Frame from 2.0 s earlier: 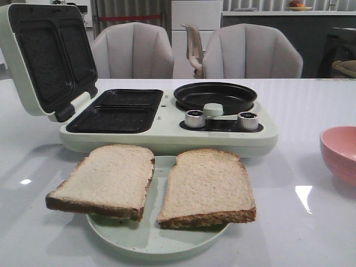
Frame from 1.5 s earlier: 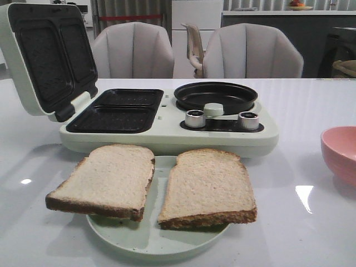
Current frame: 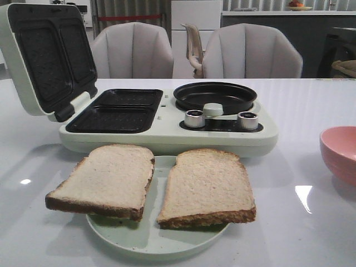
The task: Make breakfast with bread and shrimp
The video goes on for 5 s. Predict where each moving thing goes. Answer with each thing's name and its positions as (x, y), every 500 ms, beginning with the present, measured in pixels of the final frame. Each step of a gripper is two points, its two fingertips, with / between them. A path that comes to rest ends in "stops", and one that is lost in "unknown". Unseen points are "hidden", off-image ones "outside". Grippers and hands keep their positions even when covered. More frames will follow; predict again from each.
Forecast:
bread slice: (105, 181) (105, 181) (105, 181) (105, 179) (109, 144) (117, 81) (124, 52) (127, 74) (127, 90) stops
robot's left gripper: outside outside (32, 144)/(25, 199) (76, 174)/(71, 209) (65, 167)/(64, 184) (53, 43)/(56, 60) (83, 27)/(87, 39) (102, 60)/(105, 69) (99, 59)/(106, 82) (76, 14)/(95, 42) outside

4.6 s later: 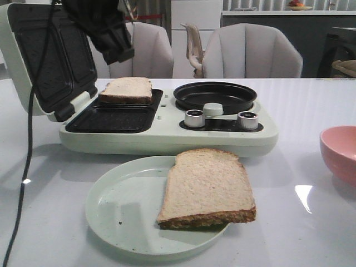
bread slice: (207, 188) (207, 188) (207, 188) (207, 188) (206, 188) (200, 190) (174, 148) (143, 90) (127, 89) (117, 103) (112, 110)
robot's left gripper: (72, 11)/(96, 38) outside outside outside outside outside stops
robot's right gripper: outside outside outside (293, 170)/(334, 191) (226, 186)/(260, 202) (227, 184)/(239, 190) (223, 138)/(235, 145) (185, 67)/(196, 76) (135, 65)/(144, 72) (127, 94)/(148, 110) (151, 43)/(178, 53)

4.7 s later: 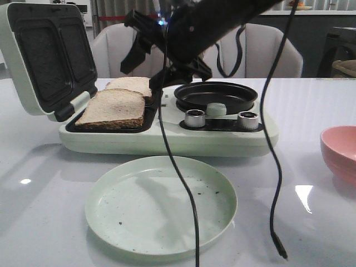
pale green sandwich maker lid: (49, 60) (49, 60) (49, 60) (49, 60) (49, 60) (49, 60) (52, 60) (59, 59) (100, 81) (114, 97) (115, 100)
robot's left gripper: outside outside outside outside outside outside outside (6, 21)/(10, 16) outside outside outside
robot's right gripper: (124, 74)/(148, 88) (213, 39)/(243, 41) (338, 66)/outside outside stops

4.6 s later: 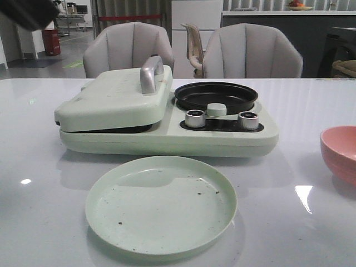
pink bowl: (353, 155) (353, 155) (353, 155) (353, 155) (353, 155) (350, 148) (340, 118) (306, 34) (254, 1) (256, 2) (258, 3)
shrimp: hidden hidden hidden hidden hidden hidden (343, 128) (303, 54) (249, 25) (225, 58) (201, 90)

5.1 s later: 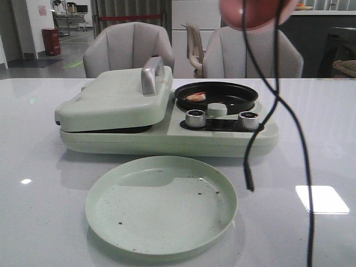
pink bowl: (259, 3) (289, 55) (319, 108) (349, 160) stops

